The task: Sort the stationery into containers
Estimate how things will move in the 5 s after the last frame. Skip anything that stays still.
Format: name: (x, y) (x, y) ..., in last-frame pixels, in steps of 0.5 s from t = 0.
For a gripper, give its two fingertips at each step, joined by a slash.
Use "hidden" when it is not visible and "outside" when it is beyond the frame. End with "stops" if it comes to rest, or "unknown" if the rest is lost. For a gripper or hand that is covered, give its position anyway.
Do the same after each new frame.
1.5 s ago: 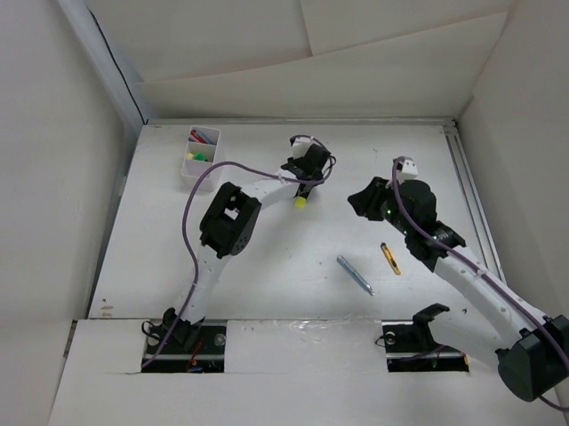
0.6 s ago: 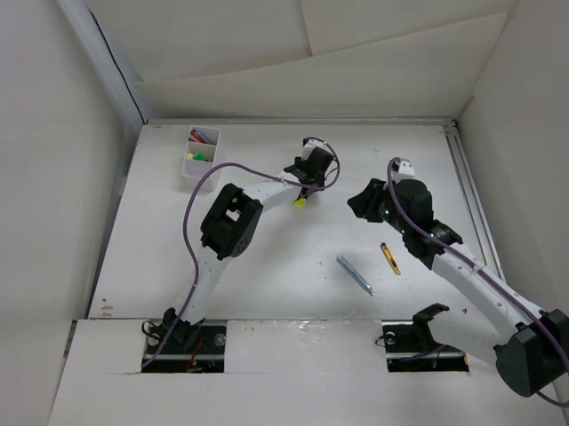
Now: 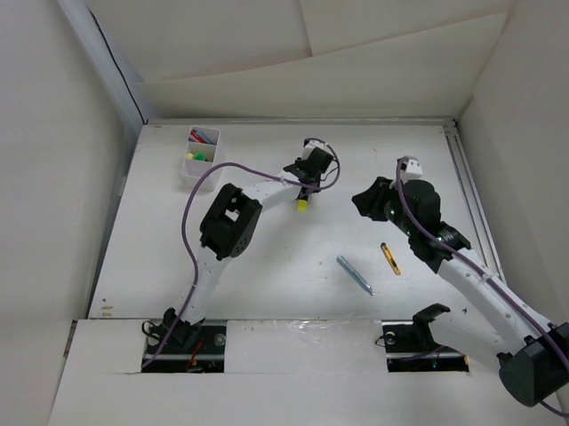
black highlighter with yellow cap: (304, 193) hidden hidden hidden (201, 136) (201, 136) (203, 138) hidden hidden hidden (204, 147)
left gripper: (299, 188)/(309, 190) (257, 168)/(267, 167) (215, 147)/(225, 144) (191, 135)/(200, 130) (194, 134)/(204, 130) (195, 134)/(204, 130) (197, 137)/(207, 133) (196, 142)/(208, 137) (192, 144)/(209, 139) (186, 128)/(201, 122) (274, 181)/(286, 178)
right gripper: (352, 198)/(363, 215) (348, 200)/(360, 217) (345, 202)/(357, 220) (340, 204)/(353, 222) (333, 207)/(348, 225) (329, 207)/(346, 225) (328, 207)/(345, 226) (328, 208)/(345, 227) (329, 208)/(346, 228) (332, 209)/(351, 230) (344, 216)/(353, 231)

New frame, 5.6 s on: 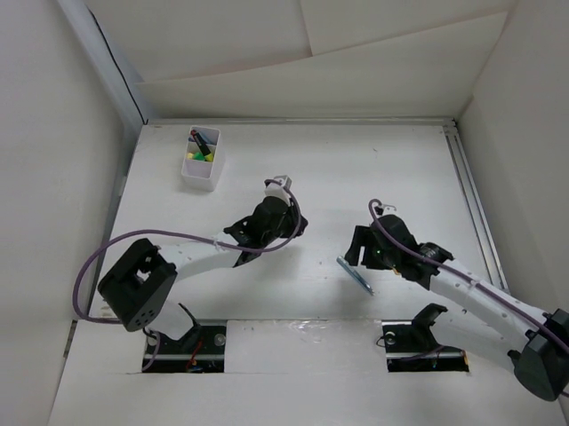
light blue pen-shaped cutter: (355, 275) (355, 275) (355, 275) (347, 271) (309, 251) (291, 239) (291, 238) (294, 235) (297, 232) stops
left gripper: (300, 234)/(308, 224) (301, 231)/(307, 225) (306, 227)/(309, 222) (297, 229)/(301, 224) (276, 229)/(283, 221) (270, 232)/(283, 224) (280, 237)/(291, 229) (284, 231)/(294, 224) (289, 226)/(298, 222) (288, 223)/(297, 219) (288, 221)/(297, 217)
right gripper: (346, 258)/(365, 266) (346, 269)/(365, 273) (348, 272)/(365, 276) (334, 271)/(353, 273) (306, 248)/(316, 248) (298, 227)/(311, 233) (331, 203)/(341, 215) (331, 208)/(341, 219) (329, 210)/(340, 220) (331, 208)/(341, 218) (332, 206)/(342, 217)

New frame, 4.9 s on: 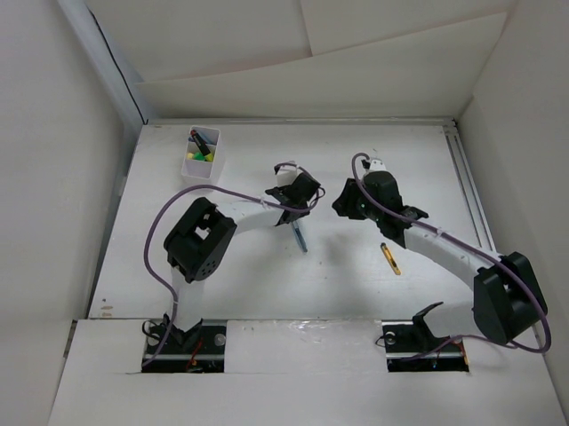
light blue pen-shaped cutter: (297, 231) (297, 231) (296, 231) (296, 232) (289, 226) (227, 168) (188, 148) (184, 156) (190, 160) (193, 170) hidden
left gripper: (288, 221)/(297, 217) (288, 221)/(297, 217) (287, 221)/(296, 217) (287, 221)/(296, 217) (279, 215)/(288, 211) (213, 162)/(221, 157) (175, 141)/(182, 135) (173, 148)/(180, 142) (178, 153)/(184, 146) (179, 156)/(191, 149) (204, 155)/(216, 149)
right gripper: (333, 206)/(342, 217) (332, 206)/(341, 217) (332, 206)/(341, 217) (332, 206)/(342, 217) (332, 205)/(342, 216) (332, 204)/(342, 216) (329, 205)/(340, 217) (329, 205)/(340, 218) (328, 205)/(340, 218) (330, 203)/(341, 217) (346, 202)/(352, 215)

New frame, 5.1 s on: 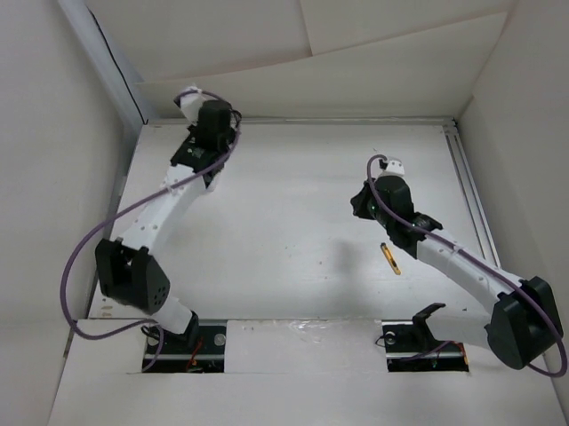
left gripper: (212, 154)/(223, 149) (296, 213)/(304, 206) (304, 236)/(310, 229) (302, 229)/(306, 224) (299, 228)/(302, 223) (312, 238)/(316, 231) (353, 261)/(358, 248) (382, 267)/(389, 254) (385, 253)/(397, 248) (387, 244)/(398, 242) (390, 246)/(400, 244)
right gripper: (350, 201)/(356, 215) (367, 217)/(375, 228) (370, 232)/(385, 243) (369, 236)/(385, 249) (364, 240)/(380, 253) (365, 232)/(377, 243) (385, 190)/(389, 205) (387, 175)/(390, 192) (387, 178)/(392, 197) stops

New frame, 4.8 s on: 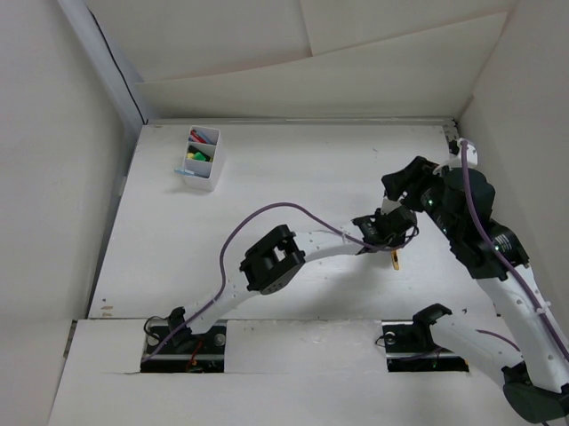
yellow utility knife: (394, 253) (399, 246) (398, 253) hidden hidden (327, 230) (268, 193) (205, 154) hidden hidden hidden
left gripper: (389, 247)/(398, 245) (394, 243)/(404, 242) (393, 251)/(403, 250) (392, 254)/(401, 253) (382, 252)/(391, 251) (333, 233)/(342, 232) (263, 194)/(270, 190) (199, 156)/(204, 149) (194, 156)/(200, 149) (190, 155)/(196, 149) (188, 157)/(195, 151)
right gripper: (382, 178)/(390, 199) (388, 179)/(396, 203) (387, 179)/(396, 204) (388, 178)/(398, 204) (389, 179)/(398, 205) (381, 185)/(392, 210) (364, 195)/(377, 218) (347, 204)/(362, 225) (341, 205)/(356, 226) (335, 207)/(349, 227) (332, 208)/(347, 228)

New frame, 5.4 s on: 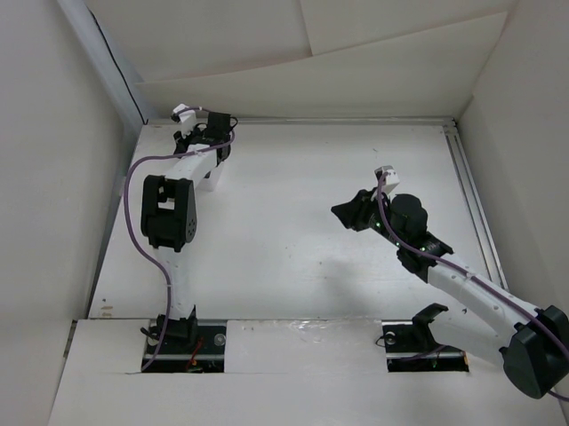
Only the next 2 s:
left gripper: (188, 159)/(195, 153) (188, 160)/(196, 154) (187, 162)/(199, 154) (181, 160)/(197, 160) (179, 171)/(215, 176)

